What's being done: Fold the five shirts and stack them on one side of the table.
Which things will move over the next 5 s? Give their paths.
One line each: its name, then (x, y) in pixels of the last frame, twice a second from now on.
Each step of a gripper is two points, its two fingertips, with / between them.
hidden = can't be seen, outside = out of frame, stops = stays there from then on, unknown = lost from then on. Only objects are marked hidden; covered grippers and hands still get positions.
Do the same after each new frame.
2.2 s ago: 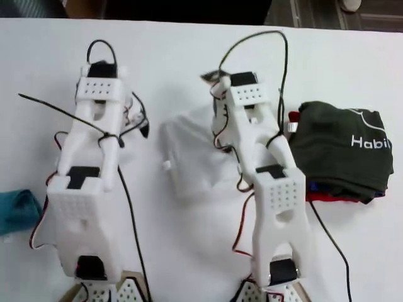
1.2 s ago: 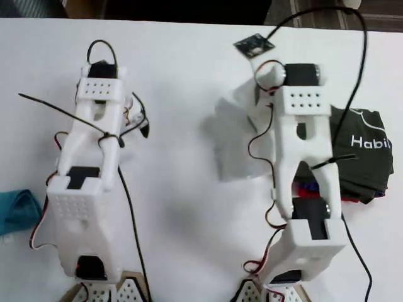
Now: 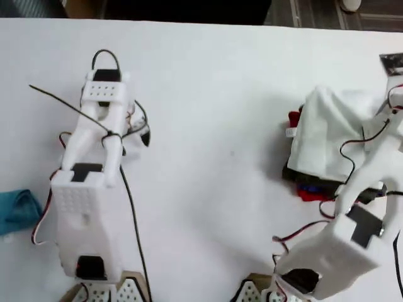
teal printed shirt: (17, 212) (17, 212) (17, 212) (17, 212) (17, 212) (17, 212) (17, 212) (17, 212) (17, 211) (17, 183) (51, 158)
left gripper: (147, 146)/(125, 155) (147, 141)/(124, 150) (143, 139)/(120, 148) (119, 134)/(95, 143) (67, 112)/(43, 121) outside outside outside outside outside (97, 114)/(88, 114)
right gripper: (373, 135)/(380, 136) (375, 140)/(382, 142) (373, 137)/(391, 142) (332, 132)/(357, 134) (294, 130)/(318, 126) (242, 161)/(263, 151) (215, 190)/(233, 177) (212, 195)/(230, 181) (212, 195)/(230, 181) (217, 190)/(236, 177) (223, 184)/(243, 172)

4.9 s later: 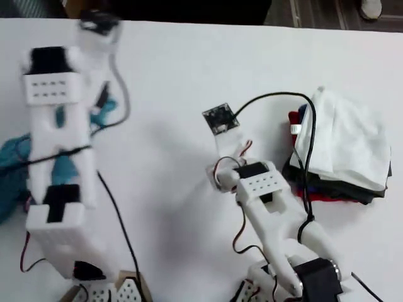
teal printed shirt: (45, 159) (74, 158) (103, 157) (118, 156) (115, 156) (131, 150) (159, 140) (180, 133) (188, 133) (196, 132) (203, 135)
left gripper: (98, 112)/(91, 112) (92, 122)/(75, 124) (87, 133)/(59, 136) (84, 139)/(49, 143) outside outside outside (23, 200)/(1, 202) (22, 199)/(1, 201) (21, 198)/(0, 200) (33, 192)/(6, 194)
right gripper: (224, 186)/(244, 174) (220, 179)/(239, 167) (215, 173)/(234, 160) (194, 167)/(212, 154) (149, 163)/(165, 150) (152, 152)/(165, 141) (189, 135)/(197, 129) (204, 126)/(211, 122) (189, 129)/(196, 125) (175, 132)/(181, 128) (182, 137)/(188, 132)

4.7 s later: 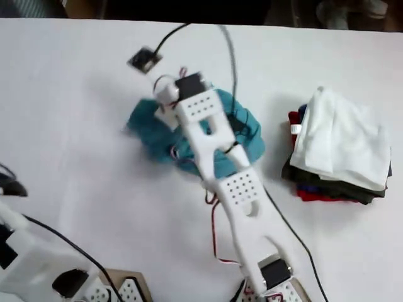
teal printed shirt: (200, 131) (206, 137) (212, 143) (214, 145) (214, 145) (214, 145) (214, 145) (214, 144) (213, 142) (213, 139) (209, 132)
left gripper: (27, 195)/(3, 196) (37, 190)/(8, 192) (46, 184)/(14, 188) (50, 182)/(16, 186) (50, 182)/(16, 186) (50, 182)/(16, 186) (50, 182)/(16, 186) (50, 182)/(16, 186) (50, 182)/(16, 186) (54, 180)/(18, 184) (94, 170)/(56, 166)
right gripper: (173, 127)/(179, 123) (187, 143)/(194, 138) (202, 160)/(209, 154) (186, 156)/(199, 144) (168, 168)/(183, 152) (161, 173)/(176, 156) (159, 167)/(173, 150) (159, 158)/(172, 143) (163, 147)/(172, 137) (169, 129)/(175, 124) (196, 78)/(203, 73)

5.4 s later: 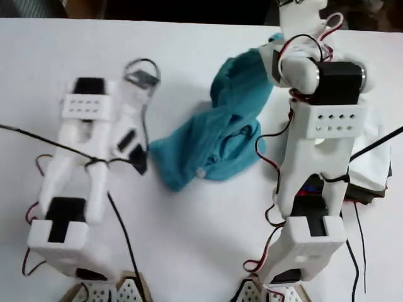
teal printed shirt: (220, 126) (223, 125) (224, 125) (225, 124) (223, 123) (218, 122) (210, 117) (215, 116) (214, 121) (213, 120) (225, 133)
left gripper: (143, 174)/(111, 159) (166, 198)/(143, 173) (178, 200)/(162, 181) (189, 196)/(176, 187) (173, 170)/(165, 165) (148, 139)/(142, 135) (117, 113)/(110, 109) (100, 104)/(92, 101) (59, 98)/(49, 95) (38, 104)/(26, 98) (37, 116)/(27, 109)
right gripper: (275, 45)/(282, 43) (277, 44)/(284, 41) (276, 44)/(284, 42) (275, 46)/(282, 43) (274, 47)/(281, 44) (273, 41)/(280, 38) (280, 13)/(288, 10) (321, 10)/(330, 8) (341, 3)/(352, 3) (341, 0)/(351, 0) (355, 10)/(366, 10)

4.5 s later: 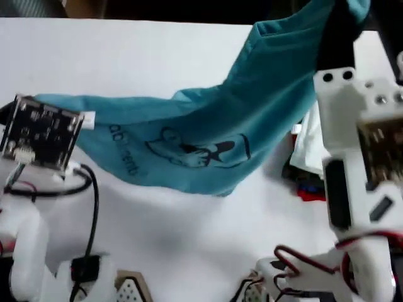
teal printed shirt: (213, 120) (225, 133) (234, 140) (241, 165) (203, 162) (184, 160) (183, 164) (183, 166) (183, 168) (185, 174) (186, 179)
left gripper: (38, 104)/(26, 98) (37, 116)/(27, 109) (37, 127)/(28, 119) (34, 138)/(25, 129) (54, 119)/(44, 113) (80, 113)/(73, 109) (98, 121)/(91, 118) (102, 126)/(95, 122) (104, 129)/(96, 126) (105, 149)/(98, 146) (107, 175)/(100, 173)
right gripper: (341, 0)/(351, 0) (355, 10)/(366, 10) (375, 29)/(385, 29) (395, 82)/(401, 81) (310, 54)/(317, 51) (264, 51)/(272, 48) (261, 69)/(268, 66) (260, 80)/(267, 77) (261, 90)/(269, 87) (267, 123)/(274, 119) (269, 161)/(277, 158)

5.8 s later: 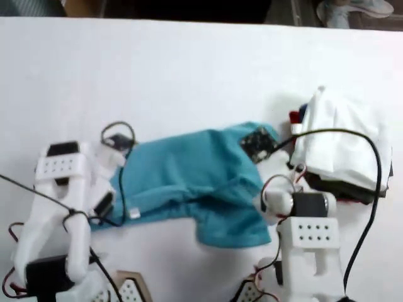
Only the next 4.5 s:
teal printed shirt: (188, 182) (187, 182) (185, 182) (183, 181) (179, 179) (177, 176) stops
left gripper: (110, 212)/(102, 210) (111, 218)/(88, 212) (114, 188)/(78, 182) (112, 180)/(82, 175) (110, 181)/(86, 175) (103, 159)/(82, 154) (110, 155)/(84, 150) (113, 169)/(86, 164) (118, 191)/(91, 185) (118, 192)/(91, 186)
right gripper: (271, 215)/(278, 210) (270, 218)/(280, 212) (266, 187)/(286, 176) (262, 164)/(282, 154) (259, 147)/(278, 140) (257, 138)/(276, 130) (253, 157)/(274, 147) (258, 200)/(277, 187) (253, 212)/(270, 200) (238, 231)/(251, 218)

